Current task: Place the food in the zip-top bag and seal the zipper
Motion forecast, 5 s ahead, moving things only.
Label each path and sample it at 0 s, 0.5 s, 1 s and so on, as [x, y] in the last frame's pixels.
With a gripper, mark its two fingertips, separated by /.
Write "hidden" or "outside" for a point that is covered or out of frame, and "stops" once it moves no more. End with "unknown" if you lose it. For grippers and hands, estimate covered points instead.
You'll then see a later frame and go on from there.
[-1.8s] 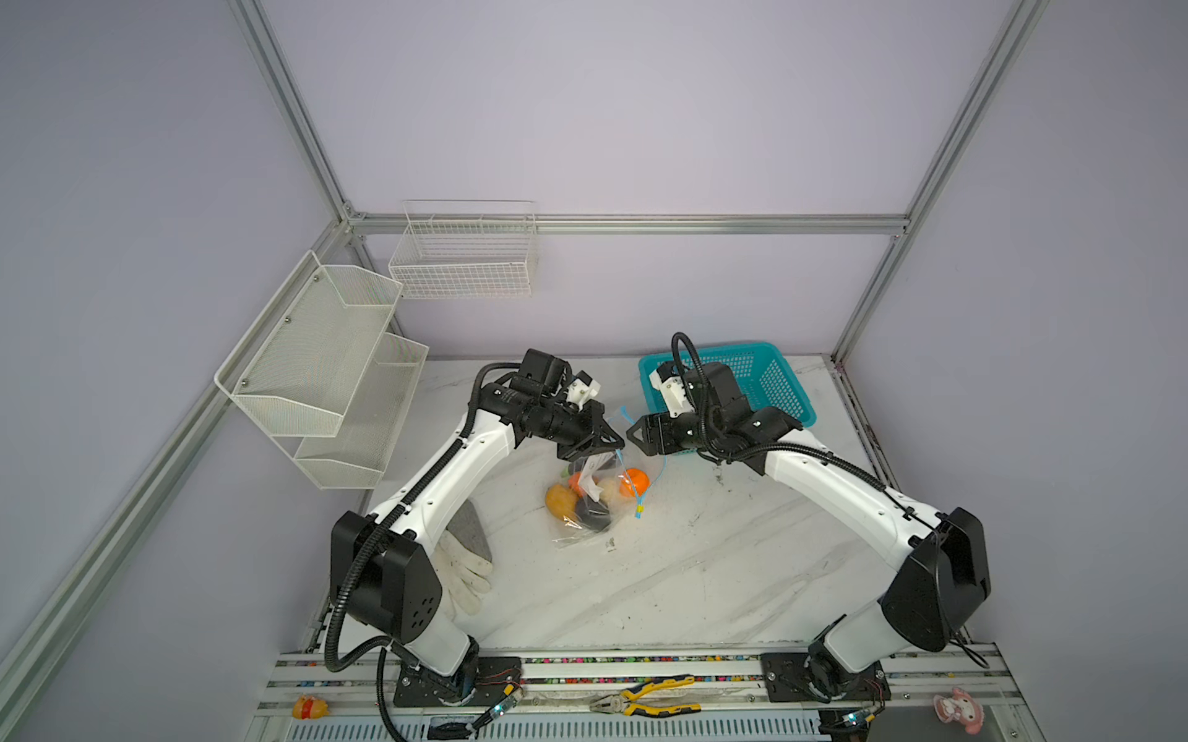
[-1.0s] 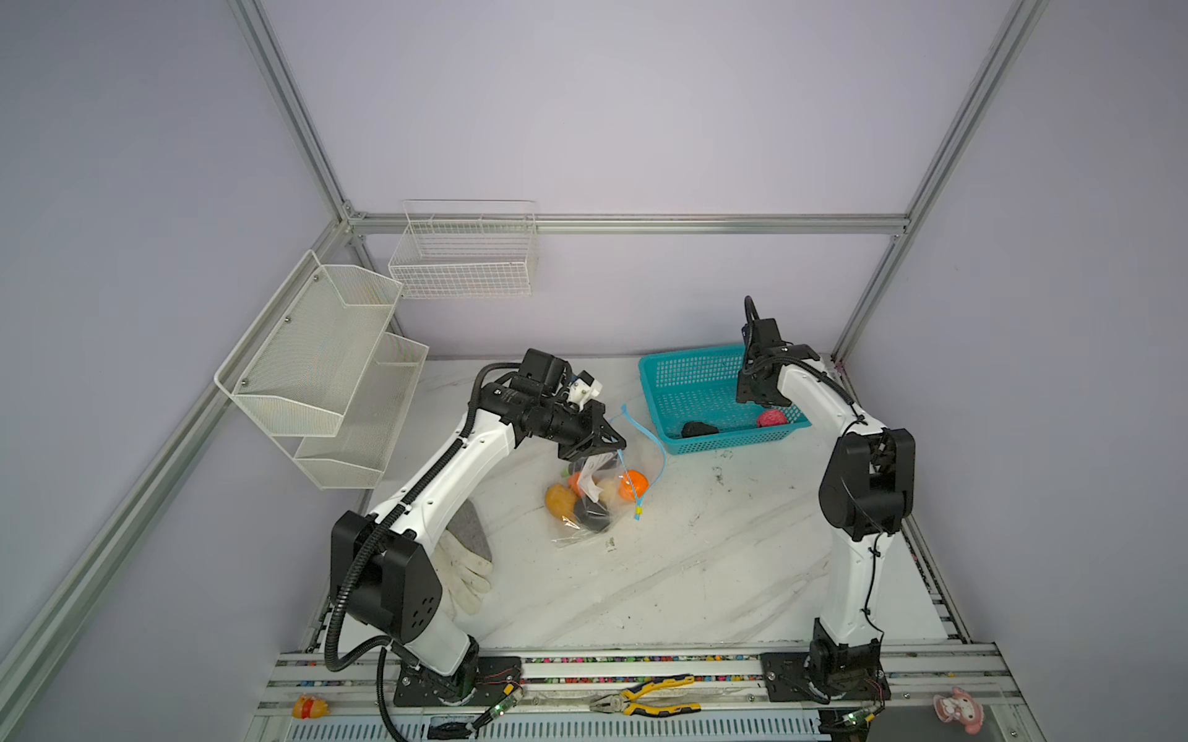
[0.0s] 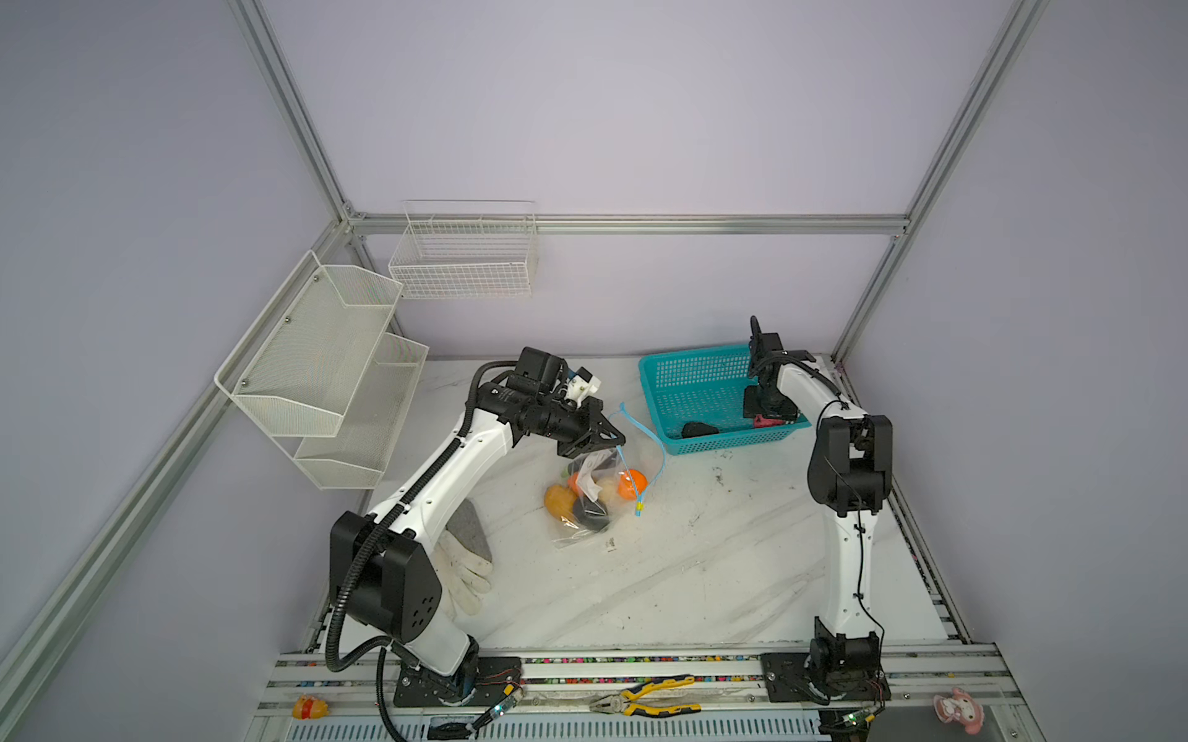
pink-red round fruit: [767, 419] [744, 416] [739, 403] [733, 377] [674, 406] [639, 453] [639, 454] [636, 461] stops
robot's right gripper: [753, 415]/[782, 417] [733, 405]/[757, 409] [728, 391]/[750, 396] [725, 364]/[746, 371] [666, 396]/[685, 398] [633, 442]/[651, 441] [631, 444]/[654, 443] [628, 431]/[653, 430] [688, 389]/[719, 390] [686, 423]/[725, 420] [684, 438]/[722, 434]

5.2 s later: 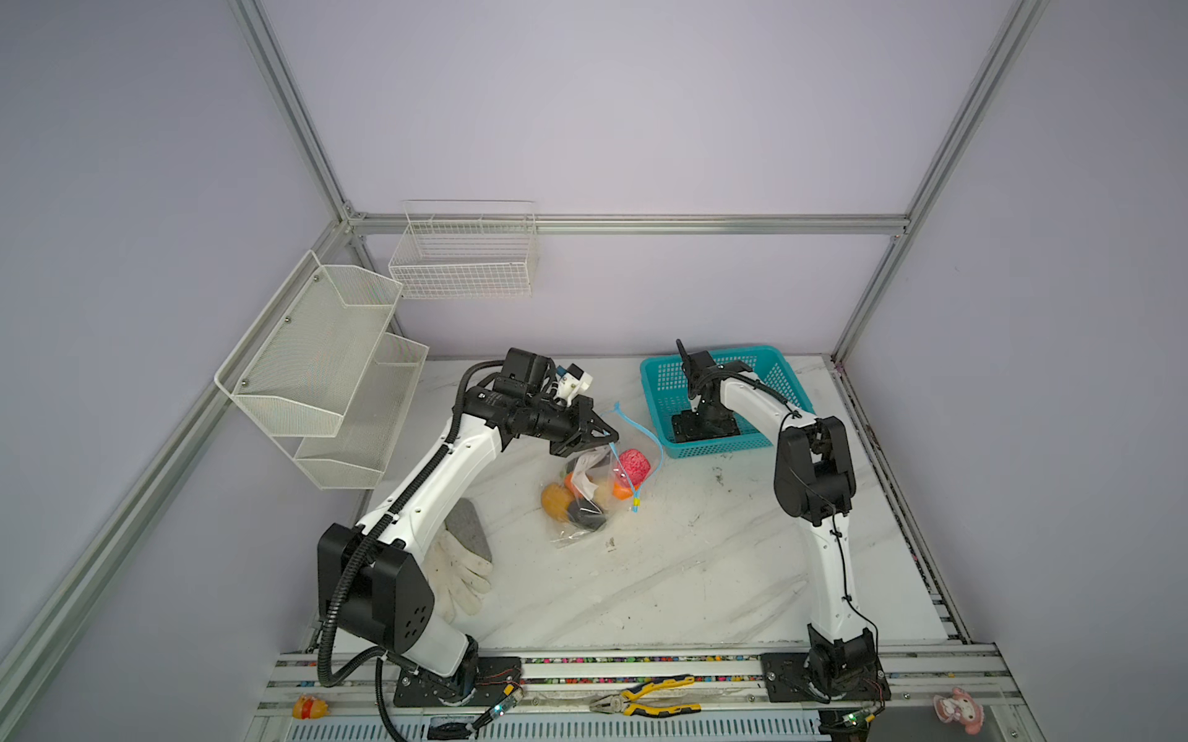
clear zip-top bag with blue zipper: [601, 479] [601, 479] [601, 479] [601, 479] [601, 479] [601, 479] [601, 479] [600, 479] [599, 479] [596, 470] [602, 450]
pink-red round fruit: [633, 466] [631, 466] [631, 466] [631, 466] [631, 466] [632, 467] [630, 461] [627, 454] [627, 454] [611, 451] [597, 436]
dark avocado: [691, 429] [692, 425] [697, 407] [701, 393] [682, 410] [642, 437] [630, 459] [622, 482] stops
orange fruit: [622, 484] [622, 484] [622, 484] [622, 484] [622, 484] [622, 484] [612, 482] [601, 480] [601, 480] [594, 472] [597, 454]
yellow-orange fruit: [555, 501] [555, 501] [555, 501] [555, 501] [555, 501] [555, 501] [554, 501] [553, 501] [553, 501] [554, 501] [579, 495]
robot's right gripper: [681, 444]/[719, 440] [685, 443]/[716, 440] [684, 422]/[714, 420] [692, 393]/[724, 393] [665, 419]/[694, 416] [626, 444]/[654, 439] [620, 445]/[652, 439] [630, 429]/[659, 425] [641, 450]/[661, 451] [638, 448]/[639, 448] [606, 402]/[606, 402]

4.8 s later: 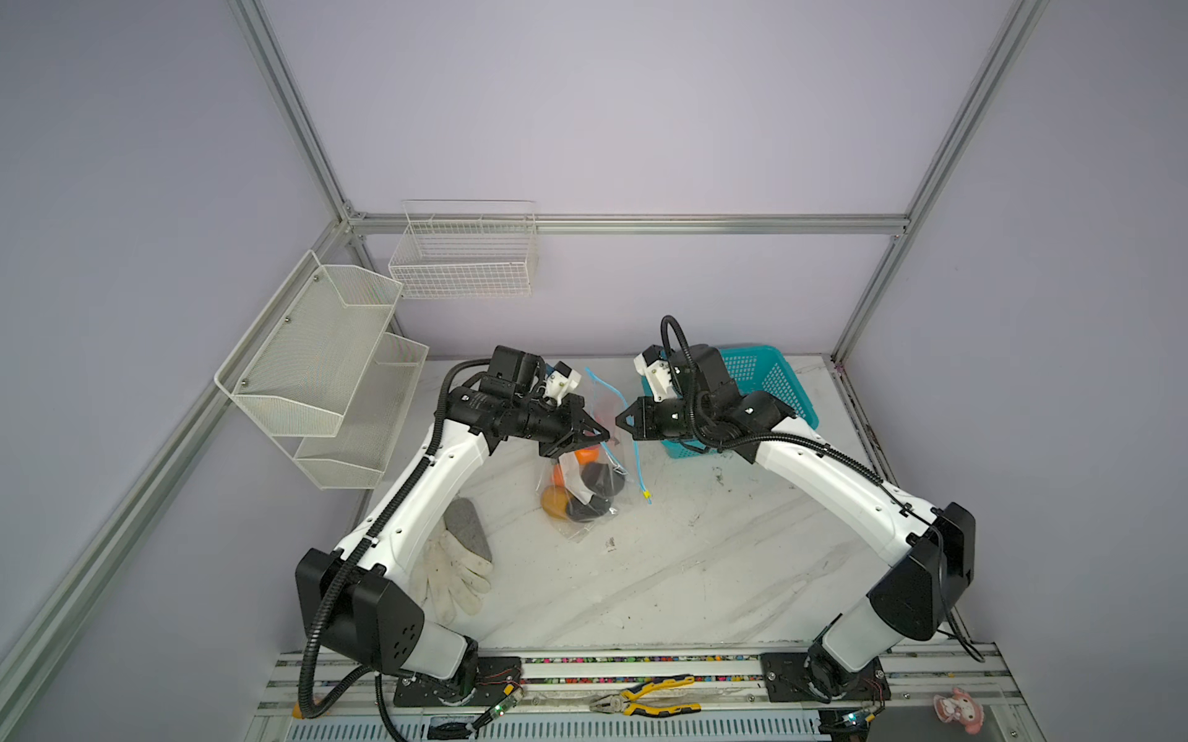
clear zip-top bag with blue zipper: [594, 456] [614, 441] [595, 459] [585, 455] [592, 448] stops
pink-red round fruit: [590, 445] [607, 421] [586, 445] [575, 459] [587, 462] stops
dark avocado: [603, 479] [637, 480] [615, 495] [610, 489] [616, 479] stops
orange fruit: [585, 458] [614, 447] [569, 472] [551, 479] [558, 471] stops
yellow-orange fruit: [555, 501] [614, 486] [573, 503] [563, 500] [571, 487] stops
dark eggplant: [585, 505] [629, 495] [599, 509] [593, 502] [603, 492] stops
robot's right gripper: [617, 422]/[618, 422] [599, 397]/[600, 397] [597, 418]/[598, 418] [581, 399]/[582, 399] [571, 406]/[579, 405] [575, 385]/[602, 375] [634, 429]/[658, 400] [648, 499]/[665, 469] [644, 475]/[656, 456] [642, 475]/[650, 457] [641, 467]/[643, 461]

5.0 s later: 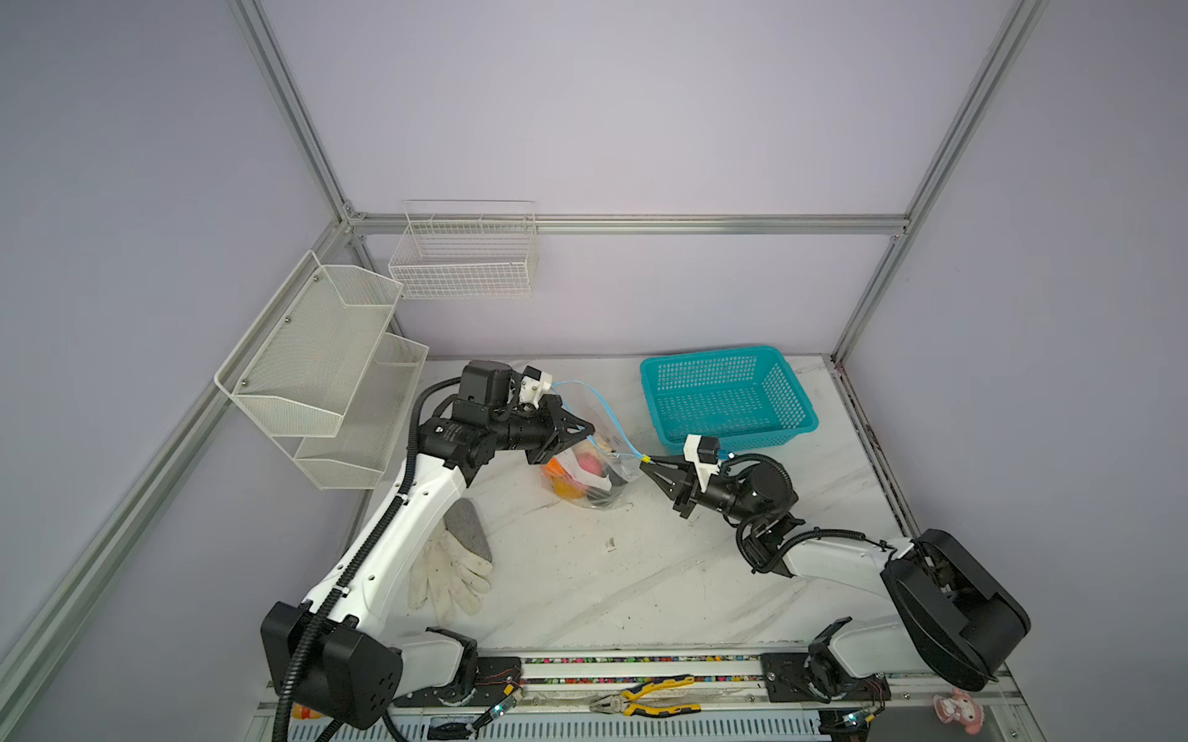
clear zip-top bag with blue zipper: [592, 447] [590, 447] [588, 443] [592, 462] [572, 482] [581, 479] stops
pink-red round fruit: [588, 464] [588, 467] [579, 486] [596, 497] [600, 514] stops
orange fruit: [557, 469] [558, 469] [572, 462] [577, 477] [564, 516] stops
yellow-orange fruit: [568, 486] [568, 486] hidden hidden hidden [585, 521] stops
dark eggplant: [601, 492] [601, 492] [598, 505] [564, 458] [546, 499] stops
robot's left gripper: [593, 430]/[593, 429] [592, 429]/[592, 428] [576, 439]/[592, 425] [533, 399]/[562, 392] [554, 387]/[584, 395] [615, 399]/[638, 414] [627, 388]/[645, 404] [631, 383]/[648, 400] [632, 396]/[645, 409] stops
robot's right gripper: [641, 467]/[643, 461] [641, 466]/[642, 465] [632, 438]/[633, 437] [611, 419]/[611, 417] [613, 417]/[613, 415] [631, 411]/[631, 410] stops

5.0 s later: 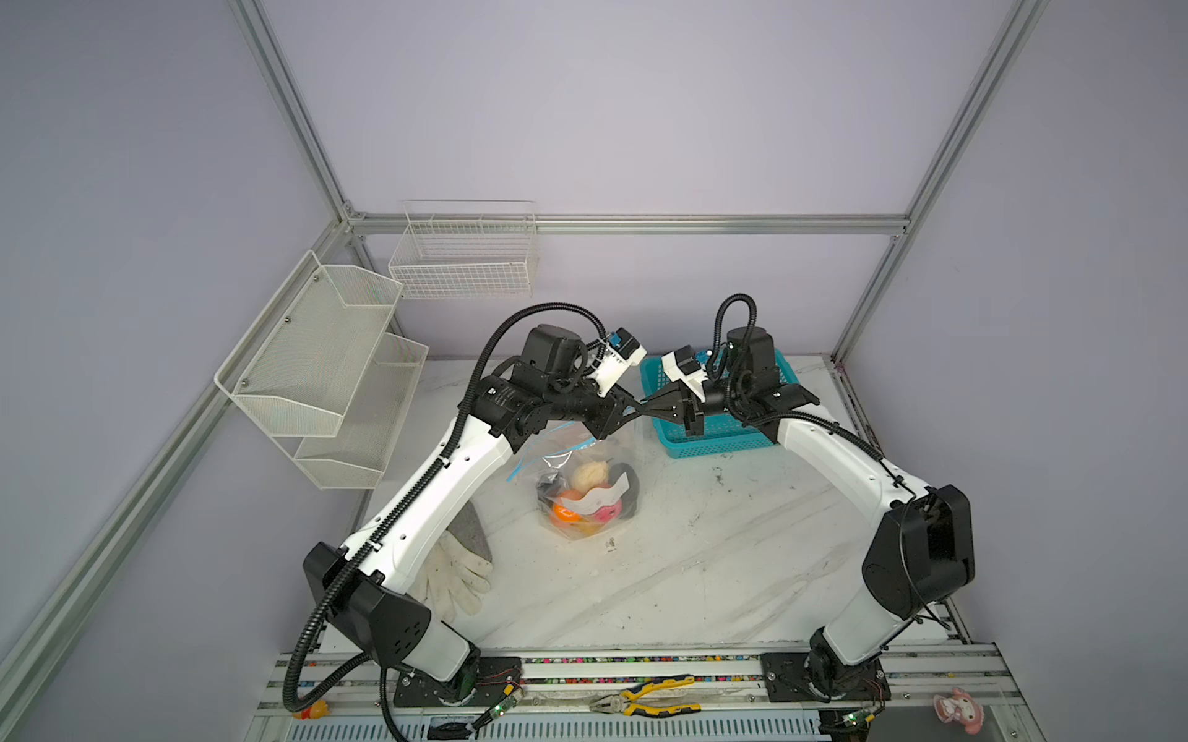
pink-red round fruit: [607, 508] [607, 508] [609, 508] [610, 508] [612, 505] [616, 503] [624, 501] [627, 501] [635, 495] stops
orange fruit: [566, 510] [566, 510] [567, 510] [568, 511] [569, 514] [572, 518] [582, 519] [588, 519] [596, 514] stops
yellow-orange fruit: [585, 521] [587, 521] [587, 521] [589, 521] [591, 523] [594, 527] [603, 528] [609, 529] [616, 521] stops
dark eggplant: [551, 492] [552, 492] [553, 492] [553, 493] [554, 498] [555, 506] [564, 506] [570, 506] [577, 499] stops
robot's left gripper: [634, 400]/[644, 411] [637, 403]/[642, 408] [638, 405]/[640, 407] [625, 410]/[627, 411] [602, 422]/[604, 423] [583, 436]/[585, 438] [571, 447]/[573, 449] [560, 460]/[562, 462] [551, 470]/[554, 473] [563, 441]/[591, 456] [597, 414]/[609, 420]
robot's right gripper: [637, 409]/[637, 408] [637, 410]/[637, 409] [639, 409]/[639, 409] [640, 409]/[639, 408] [643, 406]/[643, 405] [644, 402]/[644, 401] [649, 395]/[649, 394] stops

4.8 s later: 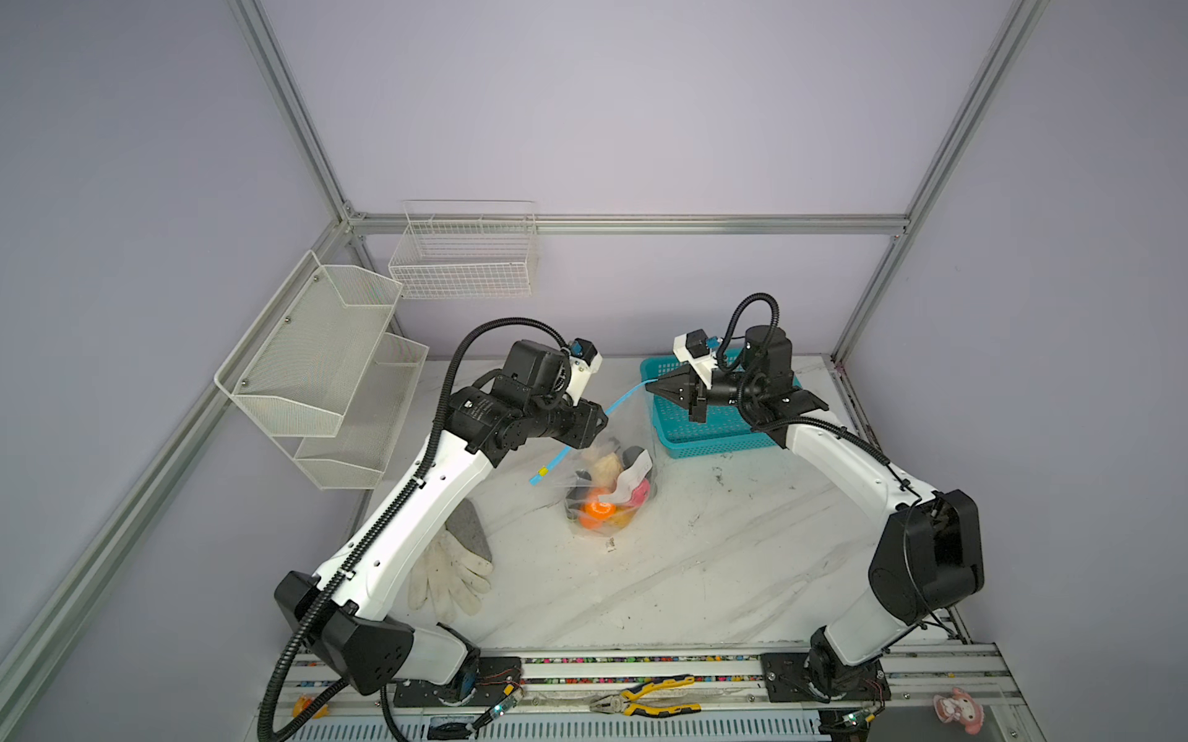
clear zip-top bag with blue zipper: [605, 466] [606, 467] [609, 470] [614, 480] [674, 507] [633, 512] [624, 512] [624, 512] [608, 508] stops
pink-red round fruit: [637, 490] [637, 490] [635, 490] [631, 493] [704, 520] [674, 510] [663, 506] [664, 506] [649, 501] [637, 497] [630, 495]
dark avocado: [633, 460] [632, 460] [628, 462] [614, 467] [703, 505] [700, 518] [691, 514] [691, 514] [673, 509] [660, 504] [651, 493]
orange fruit: [598, 508] [599, 509] [602, 515] [611, 532] [685, 554] [651, 551] [642, 551] [642, 551] [630, 545] [622, 542] [619, 539]
yellow-orange fruit: [618, 516] [619, 516] [620, 516] hidden [712, 555] [694, 545] [685, 544] [685, 545] [672, 538] [665, 533] [664, 532]
dark eggplant: [579, 495] [579, 498] [581, 507] [588, 529] [657, 555] [633, 553] [626, 551] [626, 551] [614, 546] [607, 542] [603, 538]
robot's left gripper: [586, 413]/[607, 422] [606, 417]/[607, 418] [605, 420]/[606, 420] [642, 423]/[643, 423] [652, 449]/[653, 448] [572, 469]/[572, 468] [538, 485]/[550, 474] [537, 469]/[557, 455] stops
robot's right gripper: [646, 387]/[646, 386] [645, 388]/[645, 387] [648, 395]/[658, 374] [706, 358]/[737, 345] [725, 349]/[761, 343] [702, 388]/[731, 378] [645, 493]/[663, 478] [675, 486]/[692, 481] [654, 514]/[674, 507] [647, 492]/[670, 483] [625, 487]/[650, 476]

